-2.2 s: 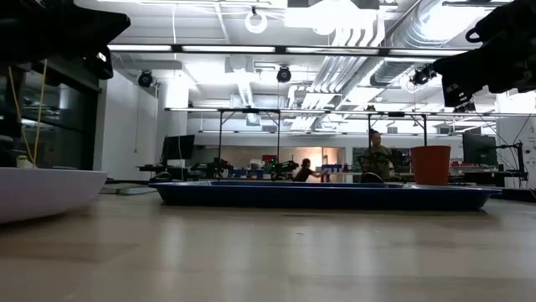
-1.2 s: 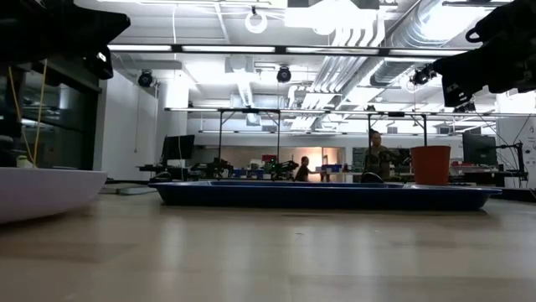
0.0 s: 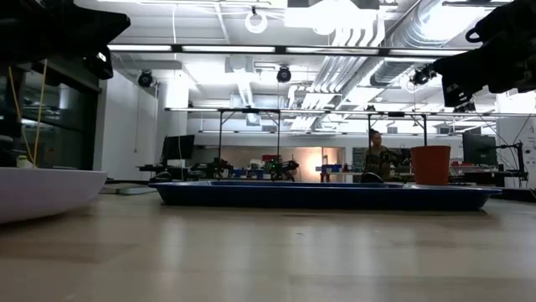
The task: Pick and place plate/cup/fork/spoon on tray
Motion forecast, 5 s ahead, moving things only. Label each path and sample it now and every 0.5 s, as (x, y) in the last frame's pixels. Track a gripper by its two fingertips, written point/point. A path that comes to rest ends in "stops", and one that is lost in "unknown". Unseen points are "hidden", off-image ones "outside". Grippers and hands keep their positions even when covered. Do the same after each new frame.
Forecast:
lavender plate: (29, 195) (29, 195) (29, 195) (29, 195) (29, 195) (29, 195) (29, 195) (29, 195) (30, 195) (61, 99) (142, 72)
robot's left gripper: (128, 20)/(128, 20) (128, 20)/(128, 20) (128, 20)/(128, 20) (129, 21)/(128, 21) (129, 20)/(128, 20) (154, 37)/(146, 26) (108, 124)/(69, 110) (105, 182)/(65, 183) (84, 202)/(51, 205) (92, 132)/(92, 132) (259, 26)/(259, 26)

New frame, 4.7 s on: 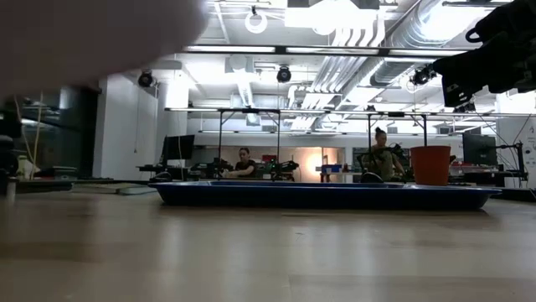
lavender plate: (82, 35) (183, 97) (283, 159) (305, 175) (307, 180) stops
robot's left gripper: (155, 55)/(155, 55) (280, 78)/(280, 78) (268, 157)/(268, 157) (267, 167)/(267, 167) (270, 164)/(273, 163) (270, 99)/(277, 94) (239, 44)/(241, 34) (220, 5)/outside outside stops
robot's right gripper: (433, 68)/(433, 68) (433, 68)/(433, 68) (433, 69)/(433, 69) (433, 68)/(433, 68) (433, 68)/(433, 69) (433, 69)/(433, 69) (433, 69)/(433, 69) (433, 69)/(433, 69) (429, 18)/(429, 18) (404, 2)/(404, 2) (393, 71)/(398, 72)

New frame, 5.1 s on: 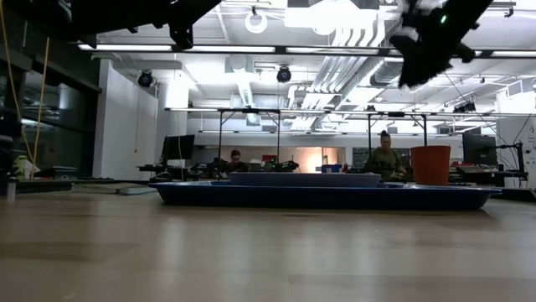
orange cup: (430, 169) (430, 169) (430, 169) (432, 155) (412, 119) (379, 110) (384, 142) (388, 167) stops
robot's left gripper: outside (222, 2)/outside (222, 3)/outside (222, 4)/outside (222, 4)/outside (222, 4)/outside (222, 4)/outside (222, 4)/outside (222, 4)/outside (222, 5)/outside (223, 13)/outside
robot's right gripper: (401, 90)/(410, 90) (414, 143)/(428, 136) (416, 168)/(429, 159) (430, 162)/(432, 161) (397, 101)/(397, 101) (375, 110)/(375, 110) (384, 154)/(384, 154) (380, 156)/(380, 156) (378, 156)/(380, 156) (368, 133)/(374, 131) (369, 79)/(375, 82)

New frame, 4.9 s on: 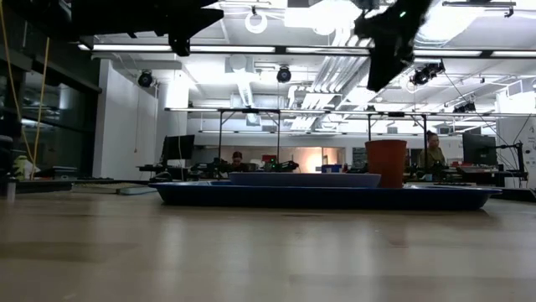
teal plastic utensil: (146, 190) (146, 190) (146, 190) (146, 190) (146, 190) (145, 190) (144, 190) (157, 140) (178, 56) (186, 24) (186, 25)
robot's left gripper: (223, 12)/outside (223, 12)/outside (223, 13)/(219, 0) (222, 55)/(224, 45) (172, 163)/(181, 164) (167, 187)/(176, 188) (166, 189)/(170, 190) (179, 169)/(180, 169) (202, 65)/(202, 65) outside outside
robot's right gripper: (370, 90)/(376, 91) (353, 39)/(356, 50) (354, 43)/(355, 55) (354, 41)/(355, 53) (354, 43)/(355, 54) (354, 47)/(356, 58) (354, 47)/(356, 58) (354, 47)/(356, 58) (354, 47)/(356, 58) (354, 40)/(355, 52) (354, 38)/(355, 51)

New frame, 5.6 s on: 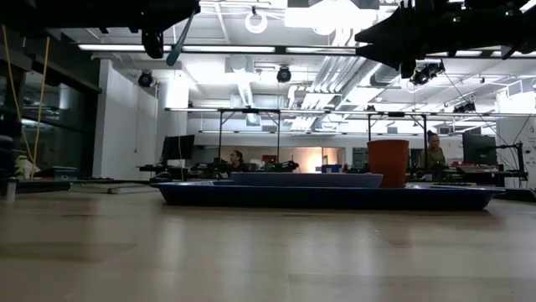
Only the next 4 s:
teal plastic utensil: (187, 27) (201, 53) (211, 138) (213, 168) (213, 181) stops
robot's left gripper: (199, 6)/(199, 6) (209, 51)/(209, 51) (218, 139)/(218, 139) (216, 167)/(216, 167) (213, 182)/(213, 182) (212, 183)/(213, 183) (211, 183)/(215, 181) (228, 96)/(232, 90) outside

